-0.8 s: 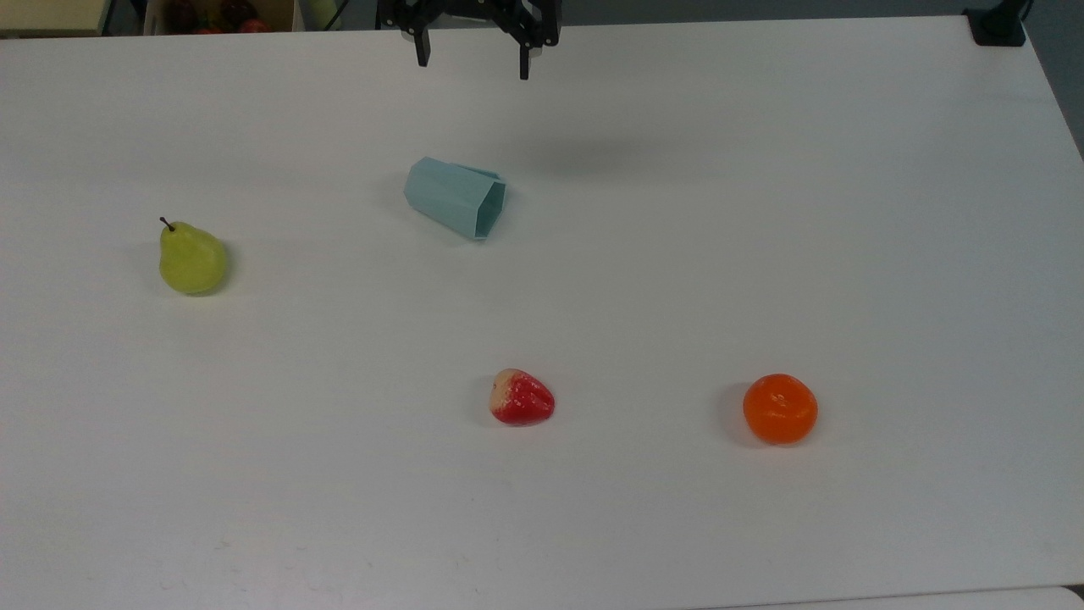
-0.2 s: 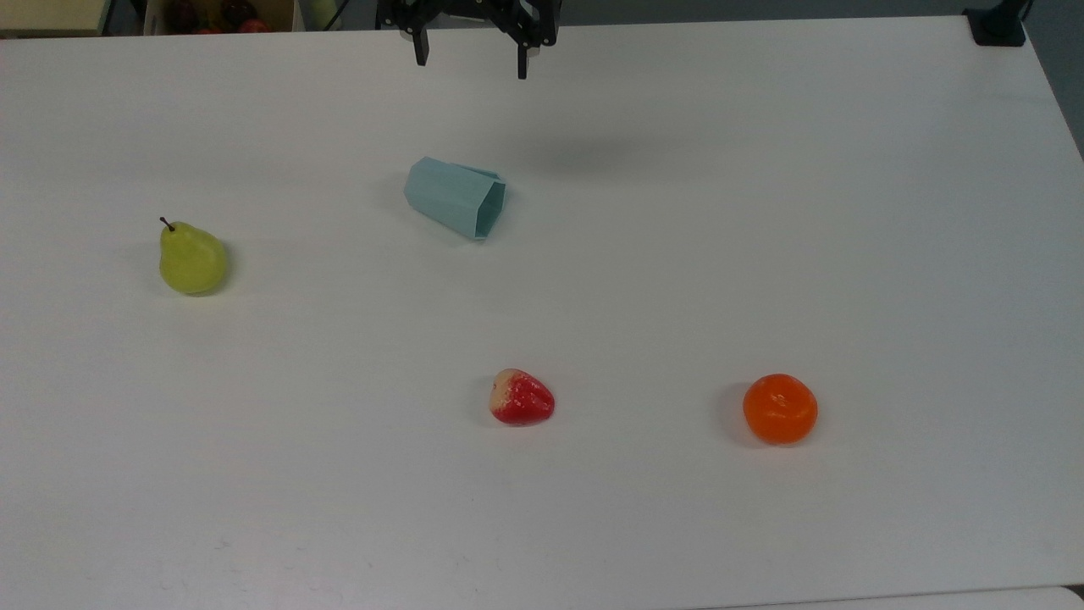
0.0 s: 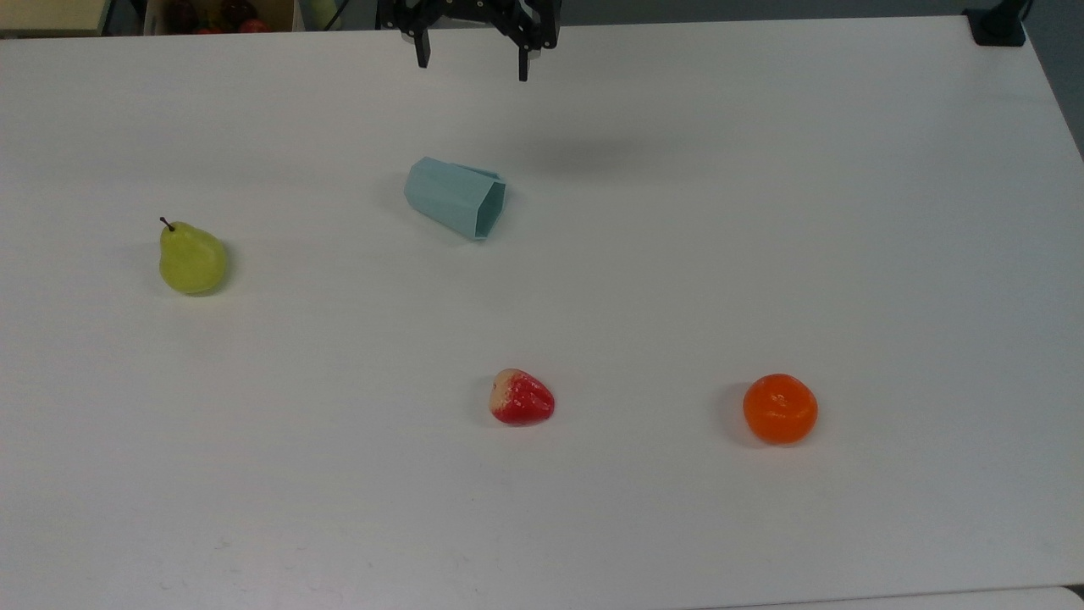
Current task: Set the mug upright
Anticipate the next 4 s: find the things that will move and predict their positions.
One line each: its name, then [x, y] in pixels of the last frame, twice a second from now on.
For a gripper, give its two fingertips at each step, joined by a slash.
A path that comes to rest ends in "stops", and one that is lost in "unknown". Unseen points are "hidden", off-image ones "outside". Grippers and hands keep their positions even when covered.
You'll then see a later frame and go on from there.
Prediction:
teal faceted mug: [456, 198] [456, 198] [456, 198] [456, 198] [449, 185] [450, 175] [491, 183] [547, 229] [554, 231]
black robot gripper: [423, 66]/[523, 80] [438, 111]/[528, 138] [445, 156]/[518, 191] [447, 174]/[499, 203] [445, 169]/[466, 182] [440, 161]/[453, 169] [473, 175]/[486, 182] [519, 224]/[533, 220] [517, 237]/[546, 213]

